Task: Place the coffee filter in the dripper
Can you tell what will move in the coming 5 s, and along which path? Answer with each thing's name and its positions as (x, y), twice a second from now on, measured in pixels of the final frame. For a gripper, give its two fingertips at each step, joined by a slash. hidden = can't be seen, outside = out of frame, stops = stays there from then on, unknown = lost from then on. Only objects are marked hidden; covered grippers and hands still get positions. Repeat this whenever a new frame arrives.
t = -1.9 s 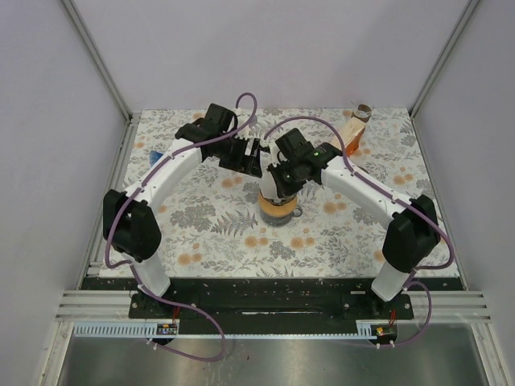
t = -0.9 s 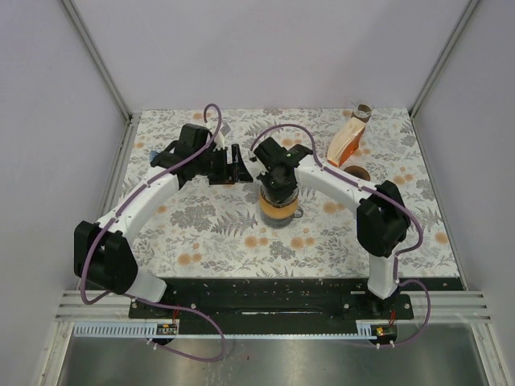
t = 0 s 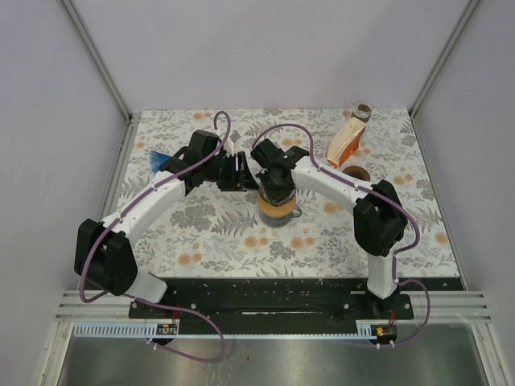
white paper coffee filter: (277, 190) (276, 189) (275, 189) (274, 189) (274, 188) (274, 187) (274, 187) (274, 187) (274, 187) (274, 185) (275, 178)
robot's left gripper: (248, 189)/(259, 188) (251, 192)/(261, 190) (251, 189)/(262, 187) (253, 191)/(260, 190) (254, 191)/(260, 190) (252, 191)/(261, 190) (249, 187)/(263, 185) (233, 168)/(252, 167) (207, 156)/(227, 154) stops
robot's right gripper: (276, 201)/(276, 201) (273, 199)/(273, 199) (273, 199)/(273, 199) (273, 200)/(273, 200) (274, 196)/(274, 196) (275, 185)/(275, 185) (277, 180)/(277, 180) (265, 199)/(265, 199) (257, 243)/(257, 243) (273, 241)/(273, 241) (275, 222)/(275, 222)

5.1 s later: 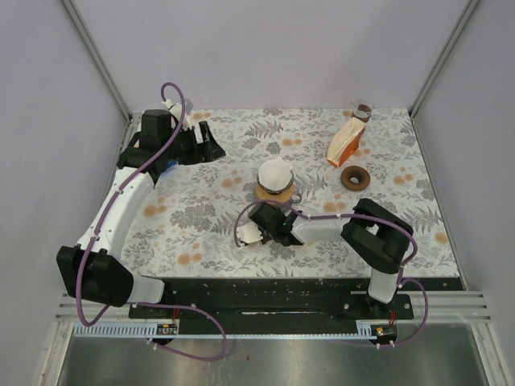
white paper coffee filter: (275, 175) (273, 147) (262, 129) stops
glass server with wood-collared dripper: (277, 191) (274, 163) (263, 146) stops
small glass carafe with brown band: (361, 115) (361, 115) (361, 115) (361, 115) (361, 115) (361, 115) (361, 115) (361, 115) (360, 115) (370, 105) (339, 106)
robot's left gripper: (204, 155)/(224, 152) (201, 154)/(221, 151) (198, 155)/(218, 151) (196, 155)/(215, 150) (181, 149)/(202, 146) (157, 155)/(180, 151) (151, 156)/(173, 152) stops
robot's right gripper: (276, 218)/(276, 218) (283, 187)/(283, 187) (273, 169)/(273, 169) (273, 184)/(273, 182) (258, 191)/(260, 173) (322, 105)/(348, 99) (372, 100)/(389, 109) (371, 104)/(382, 110) (370, 113)/(370, 113) (381, 112)/(381, 112) (382, 72)/(382, 72)

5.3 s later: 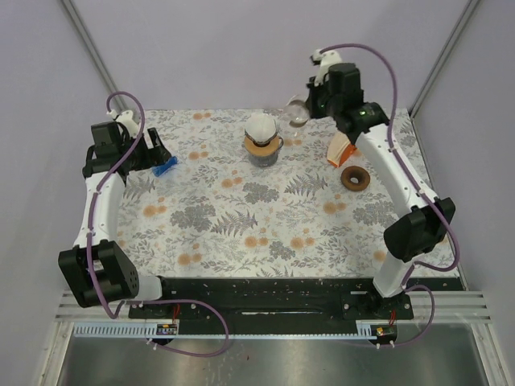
small glass carafe with brown band: (297, 116) (264, 184) (256, 205) stops
dark wooden ring: (355, 178) (355, 178) (355, 178) (355, 178) (355, 178) (355, 178) (355, 178) (352, 172) (339, 144) (299, 148) (262, 189)
robot's left gripper: (148, 160)/(170, 155) (150, 168)/(170, 163) (151, 172)/(168, 167) (152, 167)/(168, 163) (154, 167)/(169, 163) (154, 167)/(169, 163) (152, 166)/(168, 163) stops
robot's right gripper: (310, 103)/(310, 103) (265, 179)/(265, 179) (261, 192)/(261, 192) (257, 194)/(263, 190) (275, 160)/(297, 152) (361, 157)/(380, 165) (357, 177)/(373, 184) (360, 181)/(368, 184) (369, 153)/(378, 156) (278, 147)/(286, 144) (266, 186)/(272, 181)

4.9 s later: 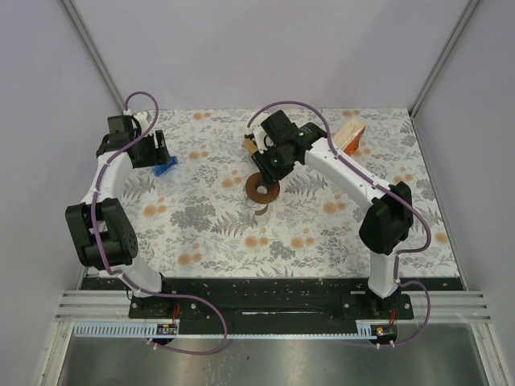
blue ribbed cone dripper: (163, 163) (163, 163) (163, 163) (163, 163) (164, 163) (166, 159) (162, 159) (201, 138) (222, 162) (226, 162) (232, 161)
robot's left gripper: (152, 162)/(170, 160) (152, 162)/(170, 160) (153, 162)/(171, 160) (154, 164)/(173, 162) (152, 154)/(172, 154) (167, 164)/(170, 164) (168, 163)/(170, 163) (204, 161)/(204, 163) (214, 175)/(213, 177) (217, 172)/(216, 175) (221, 170)/(218, 177)
robot's right gripper: (267, 184)/(274, 179) (262, 189)/(268, 183) (260, 190)/(268, 182) (258, 189)/(269, 177) (267, 174)/(285, 156) (272, 172)/(290, 155) (277, 164)/(297, 149) (278, 115)/(303, 107) (234, 142)/(256, 128) (234, 158)/(248, 148) (239, 156)/(240, 156)

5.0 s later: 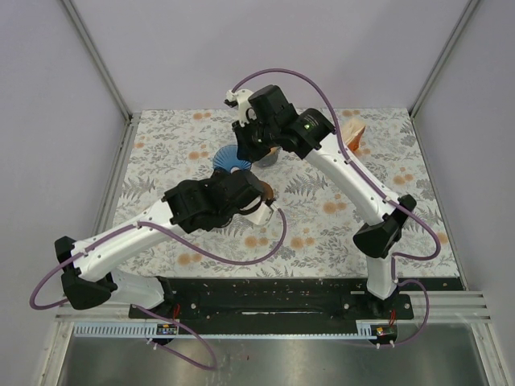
blue ribbed cone dripper: (232, 161) (253, 161) (254, 180) (254, 184) stops
robot's left gripper: (222, 169)/(218, 178) (213, 141)/(229, 177) (216, 167)/(233, 173) (231, 181)/(243, 182) (239, 187)/(241, 187) (242, 188)/(243, 188) (242, 187)/(243, 187) (236, 184)/(245, 184) (211, 159)/(234, 161) (180, 152)/(204, 152) (171, 156)/(195, 155)
robot's right gripper: (240, 156)/(240, 156) (264, 153)/(264, 152) (262, 177)/(262, 177) (261, 179)/(261, 179) (261, 183)/(261, 183) (261, 184)/(261, 184) (261, 184)/(261, 183) (255, 180)/(265, 175) (270, 157)/(284, 151) (343, 119)/(350, 120) (348, 119)/(353, 120)

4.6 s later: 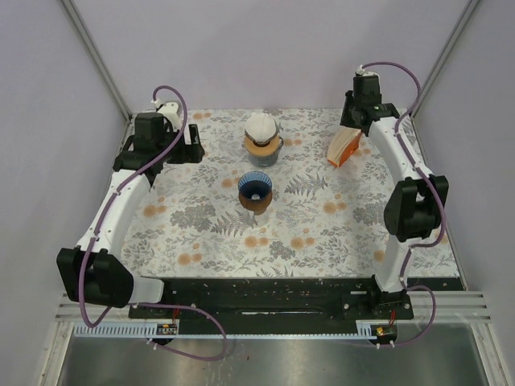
robot's left gripper: (178, 151)/(203, 151) (171, 156)/(195, 155) stops
robot's right gripper: (345, 121)/(351, 122) (348, 118)/(353, 118) (349, 121)/(353, 121) (348, 127)/(352, 127) (348, 130)/(353, 131) (348, 132)/(350, 132) (346, 129)/(350, 130) (350, 128)/(352, 128) (356, 126)/(360, 126) (357, 119)/(361, 120) (353, 124)/(358, 125)

